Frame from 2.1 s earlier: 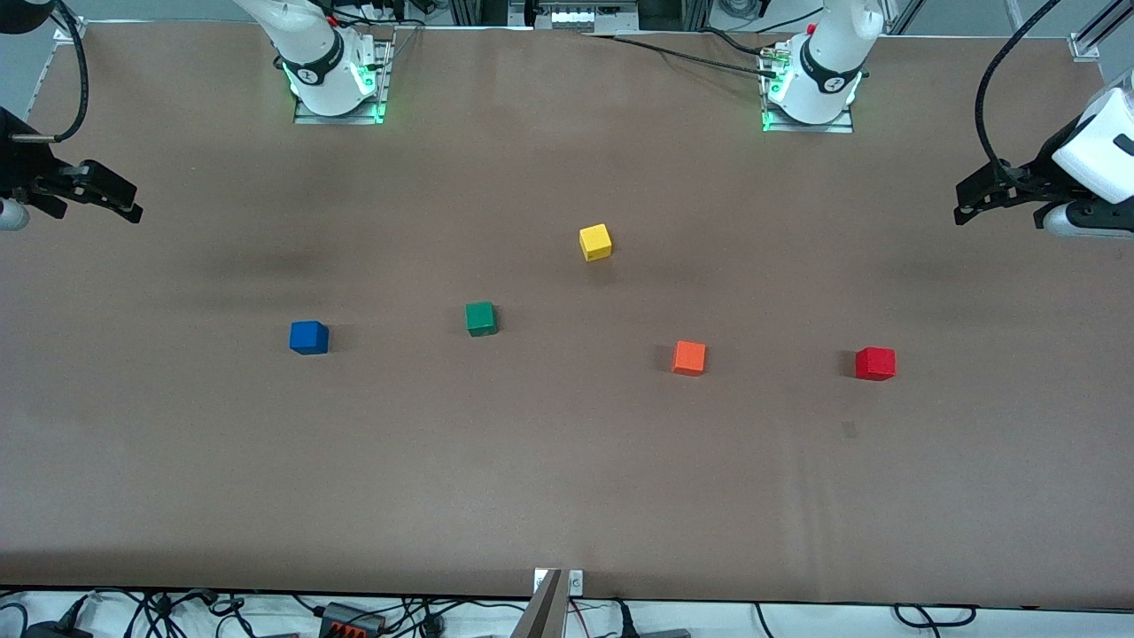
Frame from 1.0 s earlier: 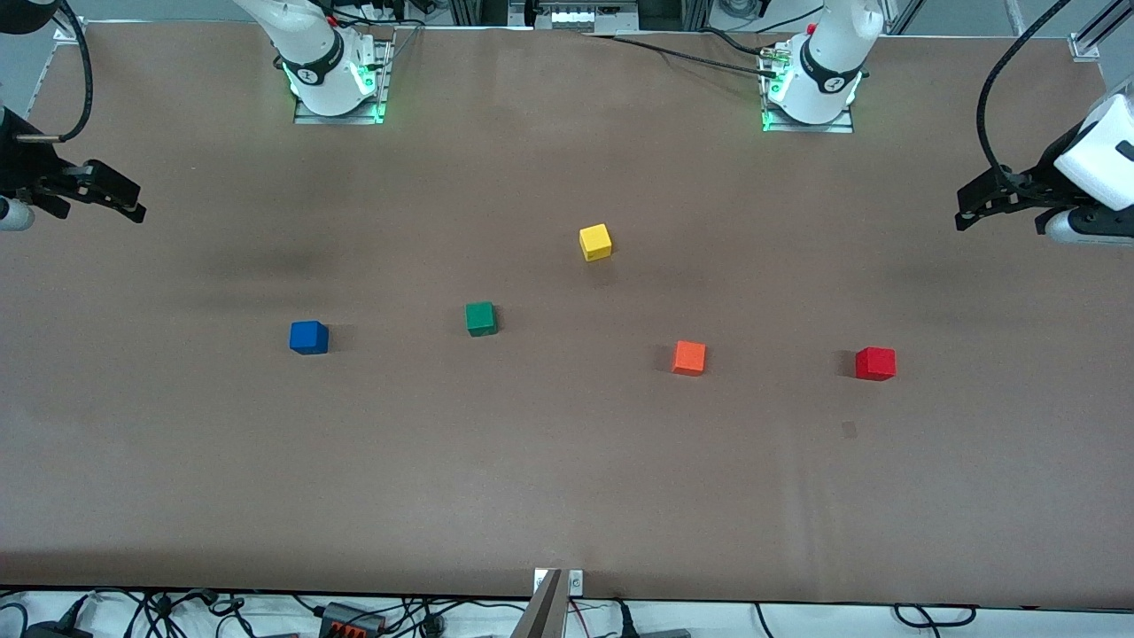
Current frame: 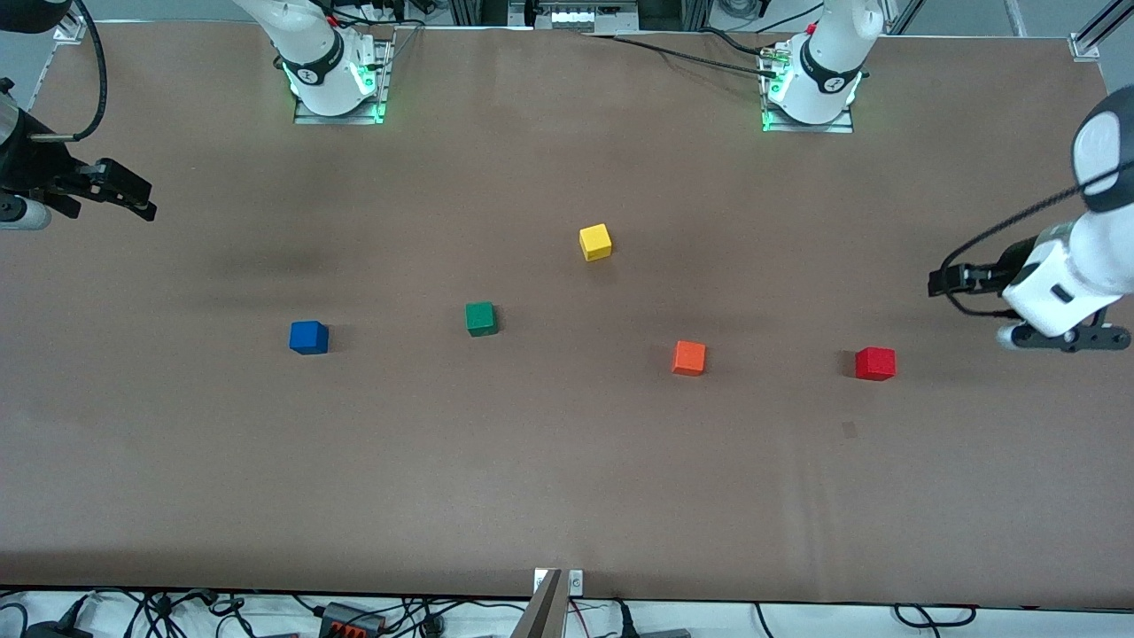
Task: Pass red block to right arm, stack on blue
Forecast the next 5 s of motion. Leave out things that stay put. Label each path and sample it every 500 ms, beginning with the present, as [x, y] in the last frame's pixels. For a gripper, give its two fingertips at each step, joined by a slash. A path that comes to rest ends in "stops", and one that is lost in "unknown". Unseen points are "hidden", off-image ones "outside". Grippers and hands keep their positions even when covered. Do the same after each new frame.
red block: [875, 363] [875, 363] [875, 363] [875, 363] [877, 367] [877, 376] [836, 371] [757, 348] [684, 327] [621, 308] [558, 289]
robot's left gripper: [931, 291]/[993, 291] [890, 356]/[942, 356] [856, 364]/[904, 366] [858, 364]/[901, 368] [860, 370]/[887, 373] [865, 369]/[895, 381] [822, 365]/[847, 388] [764, 345]/[780, 374] [664, 306]/[673, 342] [589, 289]/[594, 328] [533, 276]/[541, 315]
robot's right gripper: [80, 212]/[149, 215] [81, 212]/[150, 215] [87, 214]/[156, 217] [89, 213]/[157, 215] [93, 215]/[160, 217] [111, 221]/[177, 222] [213, 238]/[264, 233] [337, 262]/[360, 258] [405, 275]/[409, 276] [446, 273]/[433, 269] [471, 282]/[460, 275]

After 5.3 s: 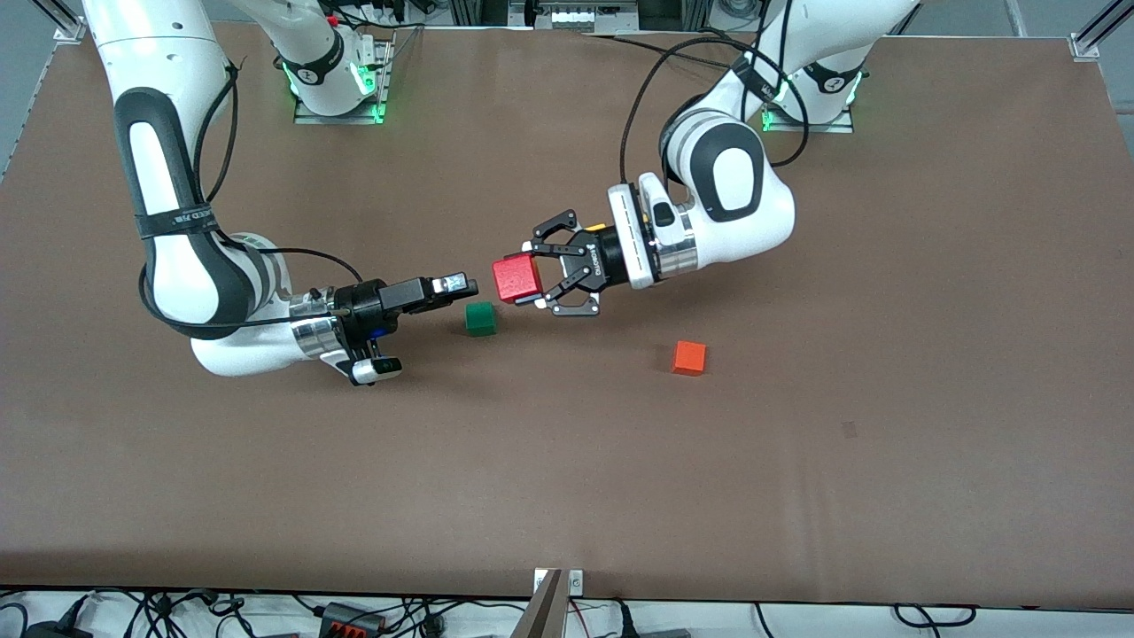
red block: [517, 276] [515, 277] [513, 278] [513, 279] [514, 283] [514, 288] [484, 297] [405, 305] [360, 312] [326, 319] [291, 326]
robot's left gripper: [507, 265]/[516, 302] [500, 264]/[509, 301] [500, 265]/[509, 302] [501, 267]/[511, 303] [502, 269]/[512, 305] [508, 258]/[525, 318] [540, 287]/[562, 350] [597, 294]/[610, 361] [664, 289]/[667, 355] [696, 288]/[703, 346] [750, 282]/[778, 330]
robot's right gripper: [477, 285]/[468, 279] [496, 279]/[493, 276] [505, 279]/[502, 279] [516, 275]/[512, 275] [522, 275]/[520, 274] [523, 275]/[521, 274] [497, 289]/[500, 287] [398, 301]/[414, 294] [302, 320]/[329, 311] [257, 329]/[287, 322] [272, 323]/[301, 321]

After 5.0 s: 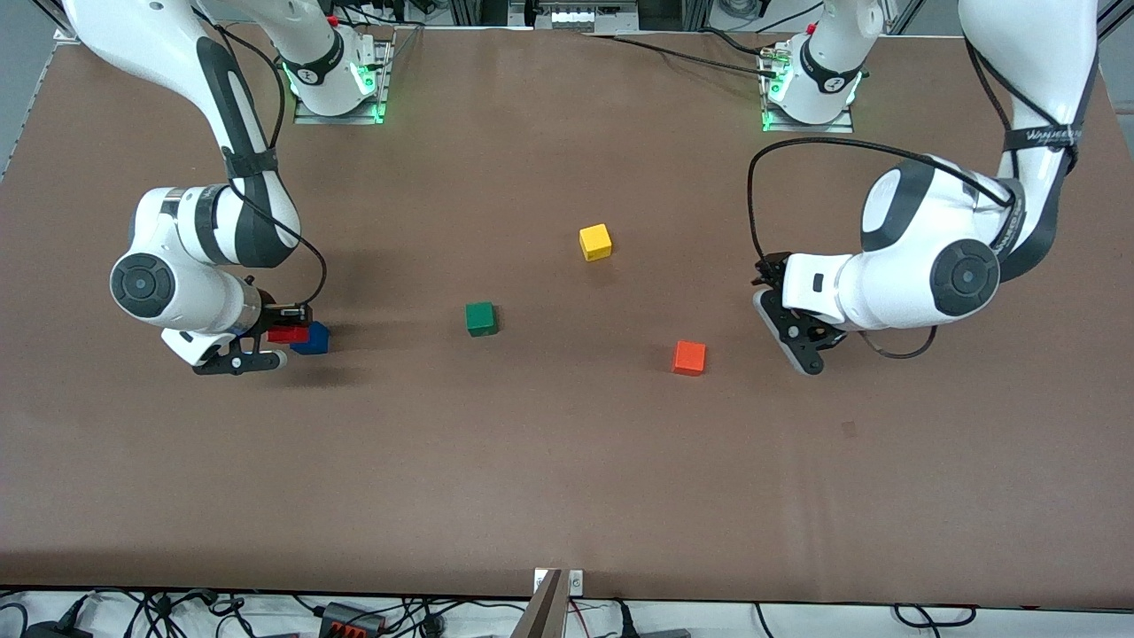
robot's left gripper: [755, 282]/[785, 328] [803, 275]/[853, 306] [845, 264]/[910, 284] [913, 271]/[987, 284] [966, 254]/[1044, 259] [950, 240]/[1024, 246] [944, 234]/[1017, 241] [946, 230]/[1020, 237] [945, 229]/[1019, 236] [941, 219]/[1014, 226] [940, 217]/[1013, 225]
robot's right gripper: [272, 324]/[302, 322] [282, 326]/[311, 326] [284, 322]/[312, 322] [283, 320]/[311, 321] [281, 319]/[309, 321] [266, 319]/[315, 322] [230, 311]/[284, 315] [137, 297]/[202, 303] [79, 289]/[149, 297] [48, 285]/[119, 292] [37, 266]/[111, 270]

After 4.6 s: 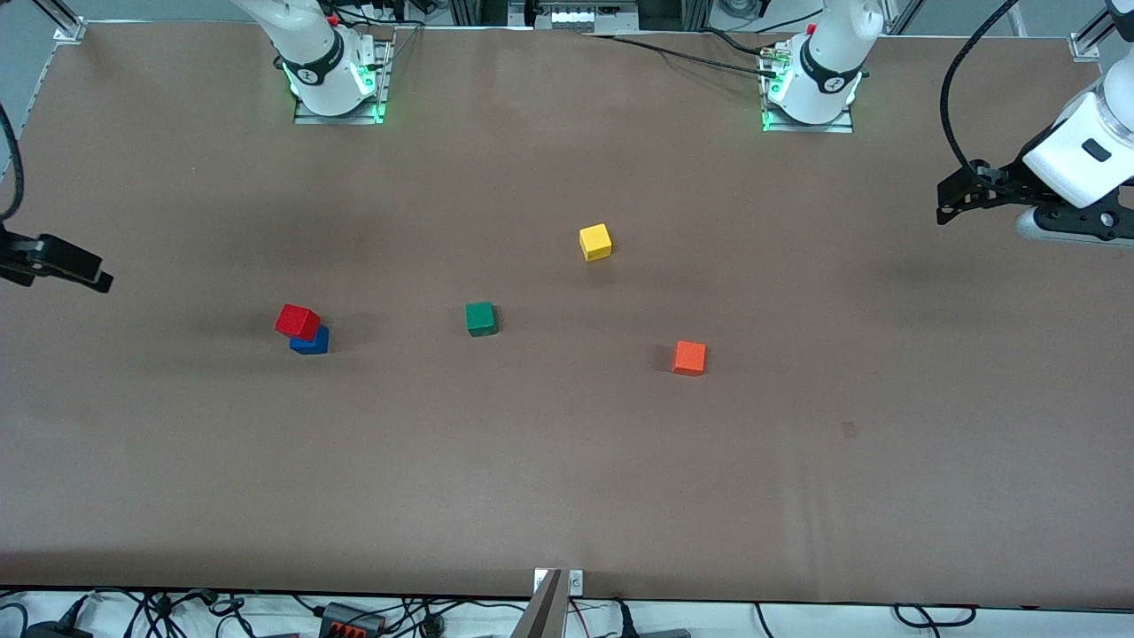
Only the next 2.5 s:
robot's right gripper: [37, 279]/[107, 286] [42, 266]/[115, 269] [63, 246]/[133, 250] [64, 236]/[134, 240] stops

